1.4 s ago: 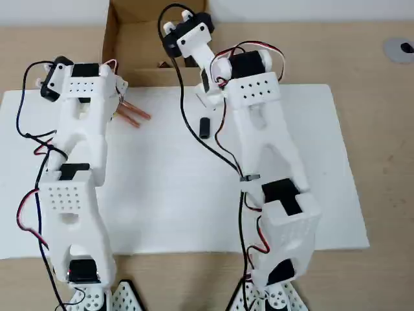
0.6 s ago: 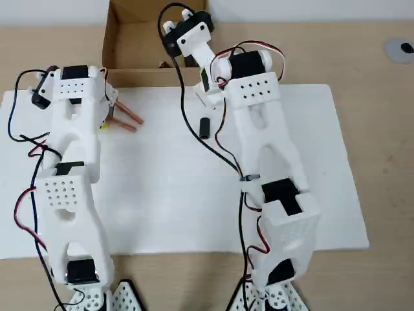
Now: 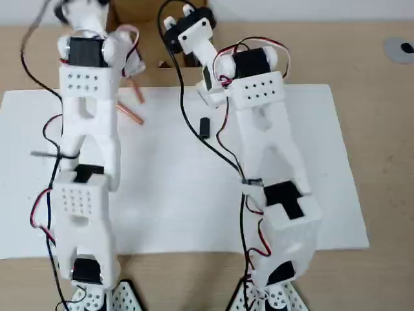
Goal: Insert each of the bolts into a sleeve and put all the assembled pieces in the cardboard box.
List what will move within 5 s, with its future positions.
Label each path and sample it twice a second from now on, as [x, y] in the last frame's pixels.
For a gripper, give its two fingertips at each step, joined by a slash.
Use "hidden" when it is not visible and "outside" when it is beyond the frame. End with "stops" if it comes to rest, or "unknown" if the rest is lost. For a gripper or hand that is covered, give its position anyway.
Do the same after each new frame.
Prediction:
copper bolt: [134, 86] [125, 102] [117, 119] [117, 131] [131, 136] [142, 140] [138, 138] [151, 145] [144, 142] [145, 144] [151, 149]
left gripper: [124, 78]/[131, 74] [117, 95]/[126, 91] [109, 113]/[121, 109] [109, 125]/[122, 121] [119, 128]/[134, 125] [126, 131]/[143, 128] [123, 129]/[140, 126] [136, 134]/[153, 132] [127, 133]/[145, 129] [129, 134]/[147, 131] [136, 136]/[153, 134]
right gripper: [224, 108]/[234, 102] [223, 124]/[233, 119] [222, 140]/[232, 136] [209, 154]/[220, 149] [180, 165]/[192, 156] [157, 173]/[170, 162] stops

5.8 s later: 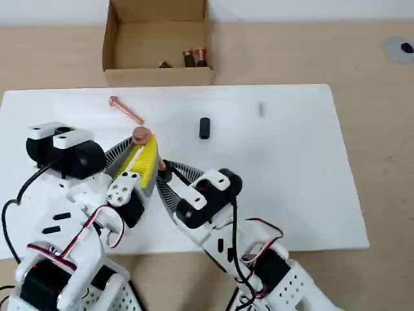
copper bolt: [151, 150] [153, 152] [159, 161] [164, 170] [164, 173] [184, 153] hidden hidden hidden [195, 45] [193, 49]
black sleeve: [165, 170] [164, 171] hidden hidden [164, 177] [184, 156] hidden hidden hidden [195, 48] hidden
left gripper: [136, 136]/[154, 135] [138, 138]/[155, 136] [149, 153]/[165, 153] [155, 167]/[169, 169] [152, 179]/[168, 186] [132, 167]/[153, 172] [103, 140]/[123, 139] [99, 131]/[116, 128] [101, 131]/[117, 127] [103, 134]/[116, 129] [101, 128]/[115, 124]
right gripper: [158, 176]/[171, 163] [158, 176]/[171, 163] [159, 176]/[172, 164] [159, 177]/[173, 164] [159, 178]/[172, 165] [177, 157]/[192, 145] [176, 100]/[189, 93] [175, 57]/[186, 52] [179, 37]/[190, 34] [189, 46]/[200, 44] [189, 51]/[200, 49]

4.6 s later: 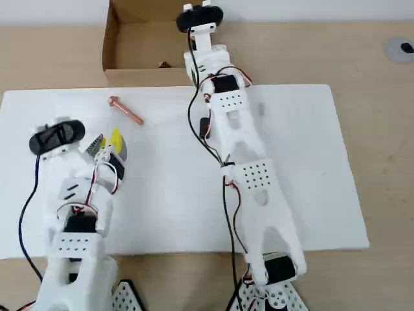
copper bolt: [195, 45] [193, 51] [191, 60] [191, 60] [191, 60] [191, 60] hidden hidden hidden hidden [191, 60]
black sleeve: [195, 48] hidden hidden hidden hidden hidden hidden hidden hidden hidden [191, 62]
assembled bolt and sleeve: hidden [188, 60] [175, 62] stops
left gripper: [103, 134]/[116, 128] [100, 127]/[115, 122] [100, 127]/[115, 122] [97, 129]/[111, 125] [98, 123]/[111, 117] [103, 108]/[116, 97] [107, 108]/[118, 97] stops
right gripper: [191, 47]/[201, 45] [189, 52]/[200, 50] [189, 54]/[204, 51] [188, 70]/[204, 66] [191, 97]/[208, 92] [194, 132]/[213, 125] [184, 130]/[205, 124] [187, 130]/[208, 124] [192, 126]/[212, 122] [194, 128]/[213, 123] [196, 129]/[213, 125]

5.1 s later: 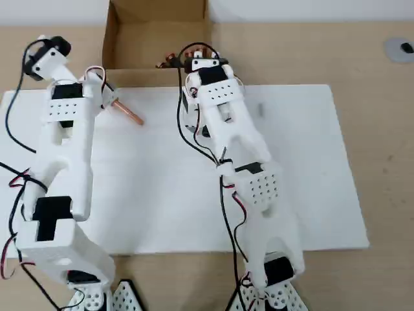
copper bolt: [126, 111] [126, 111] [126, 111] [126, 111] [126, 111] [126, 111] [126, 111] [126, 111] [125, 113] [123, 113] [122, 86]
black sleeve: [206, 127] [206, 124] [204, 115] hidden hidden hidden hidden hidden hidden hidden hidden
left gripper: [108, 108]/[117, 98] [105, 108]/[114, 97] [93, 109]/[104, 95] [103, 107]/[114, 94] [111, 106]/[122, 93] [116, 112]/[125, 98] [115, 112]/[124, 99] [114, 113]/[122, 100] [113, 114]/[120, 104] [114, 111]/[119, 104] [113, 75]/[120, 70]
right gripper: [197, 130]/[213, 125] [199, 126]/[212, 122] [199, 115]/[211, 113] [203, 107]/[215, 105] stops

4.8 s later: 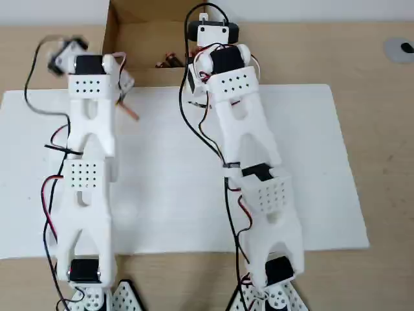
copper bolt: [123, 107] [121, 53] [122, 84] [115, 119] [111, 123] [121, 130] [135, 138] [148, 147] [151, 150] [152, 157] [158, 168]
left gripper: [115, 104]/[120, 98] [110, 31]/[121, 27] [113, 52]/[126, 48] [103, 104]/[117, 100] [96, 116]/[112, 110] [106, 121]/[123, 116] [120, 128]/[137, 125] [134, 134]/[152, 133] [138, 137]/[156, 136] [140, 144]/[157, 143] [143, 158]/[156, 160]
right gripper: [203, 106]/[215, 104] [197, 106]/[208, 104] [200, 100]/[212, 96] [196, 132]/[209, 127] [163, 167]/[175, 158] [155, 175]/[167, 163] [155, 177]/[167, 164] [155, 178]/[167, 164] stops

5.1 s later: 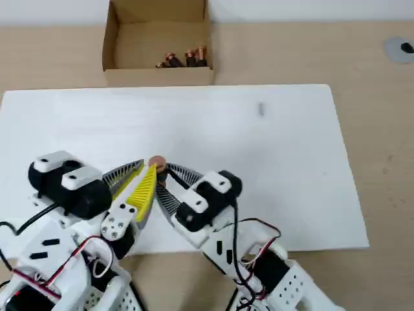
copper bolt: [160, 170] [183, 135] [197, 113] hidden hidden hidden [182, 54] stops
black sleeve: [160, 173] [183, 139] [197, 119] hidden hidden hidden hidden hidden [183, 60] stops
left gripper: [144, 161]/[156, 164] [101, 139]/[116, 136] [77, 131]/[94, 124] [83, 141]/[99, 136] [90, 152]/[104, 147] [93, 158]/[107, 154] [94, 158]/[107, 154] [108, 165]/[120, 164] [112, 171]/[122, 171] [104, 173]/[114, 173] [105, 178]/[114, 177]
right gripper: [155, 181]/[168, 164] [176, 143]/[191, 132] [187, 111]/[203, 104] [183, 88]/[196, 82] [178, 64]/[190, 60] [176, 51]/[188, 48] [177, 54]/[192, 50] [214, 53]/[230, 48] [239, 71]/[256, 67] [243, 144]/[260, 140] [242, 165]/[257, 162]

